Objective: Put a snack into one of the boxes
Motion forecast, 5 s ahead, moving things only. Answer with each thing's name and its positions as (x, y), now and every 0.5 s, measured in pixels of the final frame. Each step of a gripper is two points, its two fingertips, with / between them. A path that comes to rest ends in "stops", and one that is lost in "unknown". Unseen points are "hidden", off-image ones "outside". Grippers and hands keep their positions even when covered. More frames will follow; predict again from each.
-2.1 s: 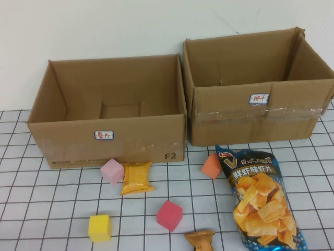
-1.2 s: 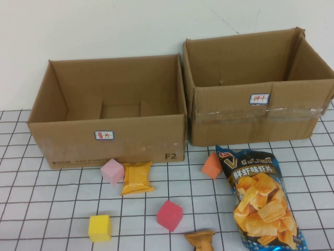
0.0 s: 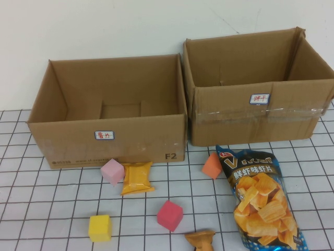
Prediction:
blue shrimp chips bag: (262, 201) (262, 201) (262, 201) (262, 201) (264, 200) (269, 199) (271, 196) (273, 193) (274, 192) stops
orange foam cube: (212, 166) (212, 166) (212, 166) (212, 166) (216, 164) (222, 161) (222, 158) (223, 156) stops
robot's left gripper: outside outside outside outside outside (4, 218)/(4, 218) (4, 218)/(4, 218) (5, 218)/(5, 218) (7, 221)/(7, 221) stops
robot's right gripper: outside outside outside (268, 233)/(268, 231) (239, 247)/(249, 209) (243, 238)/(245, 206) (256, 224)/(256, 223) (259, 208)/(260, 205) (269, 196)/(302, 185) (268, 194)/(301, 192) (271, 199)/(292, 197)

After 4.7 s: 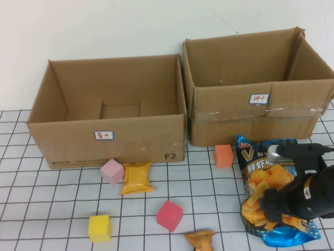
blue shrimp chips bag: (275, 192) (275, 189) (272, 174) (217, 93) (166, 66) (140, 101) (129, 116) stops
robot's left gripper: (8, 221)/(8, 221) (9, 221)/(9, 221) (9, 221)/(9, 221) (9, 221)/(9, 221) (9, 221)/(9, 221) (9, 221)/(9, 221) (9, 221)/(9, 221) (57, 213)/(57, 213) (112, 196)/(112, 196) (148, 180)/(148, 180) (139, 178)/(160, 178)
robot's right gripper: (266, 200)/(298, 198) (278, 197)/(285, 196) (292, 179)/(293, 179) (235, 89)/(236, 89) (153, 35)/(154, 34) (133, 75)/(136, 69) (132, 57)/(139, 42) (206, 59)/(207, 59) (273, 143)/(273, 142) outside outside

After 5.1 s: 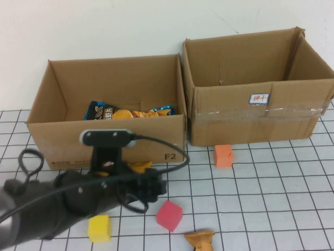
small yellow snack packet: (137, 178) (137, 178) (137, 178) (138, 178) (166, 153) (202, 121) (237, 90) (235, 19) hidden hidden hidden
robot's left gripper: (143, 174)/(171, 175) (155, 165)/(182, 166) (135, 157)/(161, 159) (138, 175)/(163, 177) (141, 180)/(160, 181) (194, 175)/(213, 177) (242, 97)/(261, 103) (235, 27)/(259, 32) (235, 58)/(239, 61) (184, 174)/(185, 175) outside

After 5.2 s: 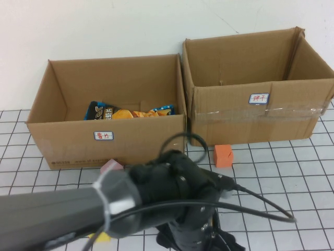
robot's left gripper: (194, 248)/outside outside (226, 223)/(234, 228) (259, 57)/(267, 64) (238, 43)/(260, 58) (197, 41)/(199, 42) (148, 17)/(148, 17) (88, 125)/(88, 125) (74, 183)/(74, 183) (72, 194)/(72, 194) outside

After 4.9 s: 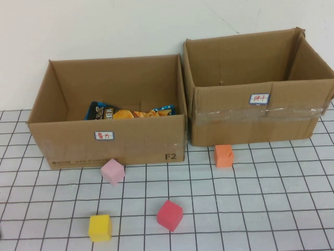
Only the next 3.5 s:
robot's left gripper: (14, 223)/(14, 223) outside outside stops

